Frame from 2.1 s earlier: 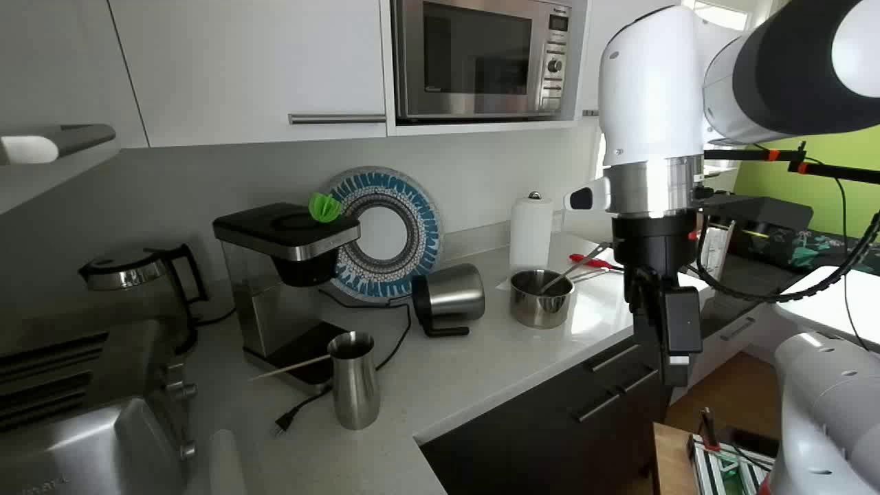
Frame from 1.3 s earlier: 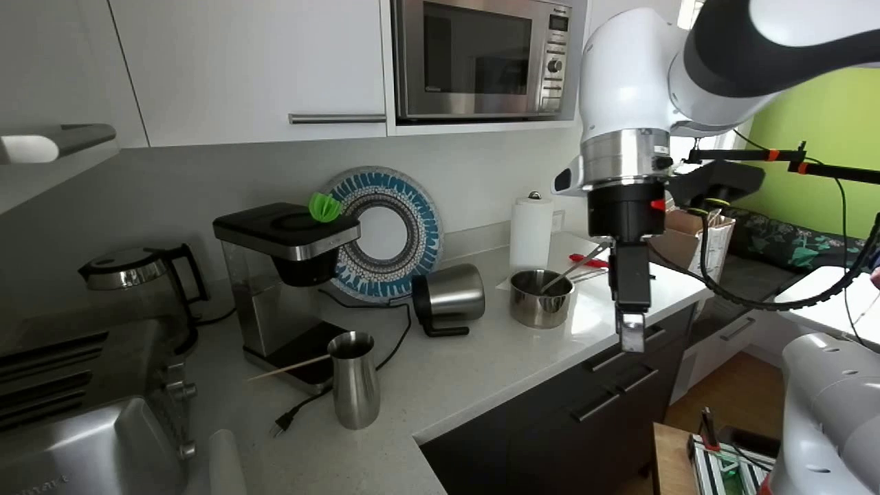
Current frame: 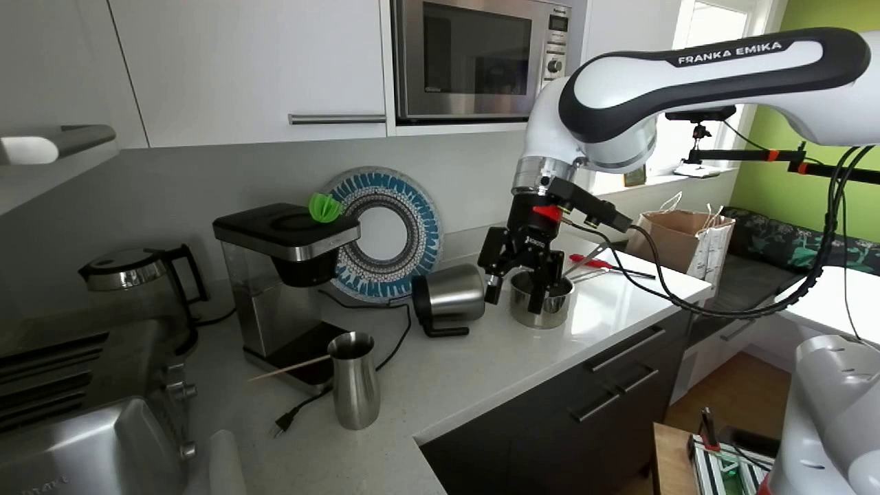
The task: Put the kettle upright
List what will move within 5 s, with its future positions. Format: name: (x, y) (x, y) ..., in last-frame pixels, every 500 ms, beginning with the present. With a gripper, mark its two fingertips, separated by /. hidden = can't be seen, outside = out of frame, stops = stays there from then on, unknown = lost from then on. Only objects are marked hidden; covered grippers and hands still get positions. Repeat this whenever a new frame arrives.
gripper: (534, 314)/(495, 306) (519, 314)/(478, 305) (529, 309)/(491, 306) (584, 268)/(563, 275) (564, 264)/(545, 274) (507, 288)/(484, 302) (503, 288)/(475, 300) (488, 299)/(454, 304) (481, 302)/(448, 306) (470, 309)/(436, 312) (468, 312)/(434, 315)

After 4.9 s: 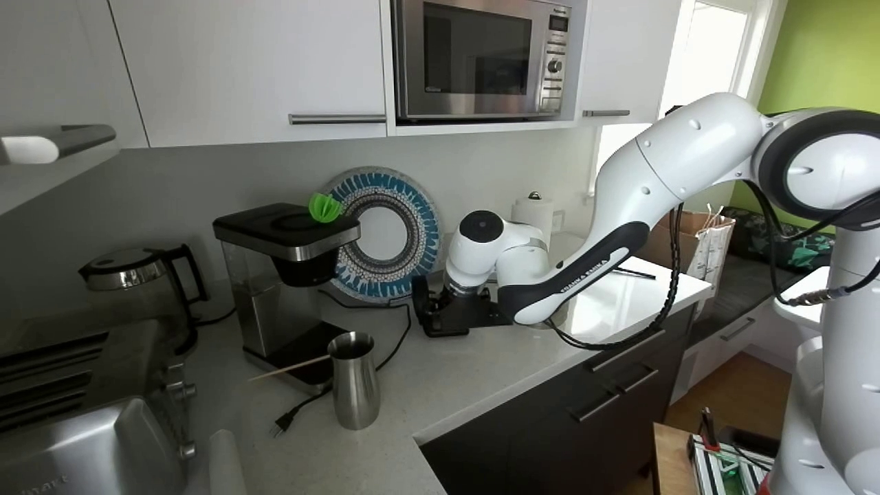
steel kettle with black handle: (448, 300) (448, 300) hidden hidden hidden hidden (435, 290) (432, 302) (428, 303) (434, 289) (445, 279)
gripper: (469, 313)/(434, 316) (455, 315)/(421, 317) (443, 324)/(409, 326) (440, 326)/(412, 326) (431, 325)/(418, 324) (419, 312)/(406, 309) (408, 305)/(396, 299) (415, 306)/(407, 298) (419, 297)/(412, 289) (421, 269)/(413, 260) (440, 260)/(419, 241)

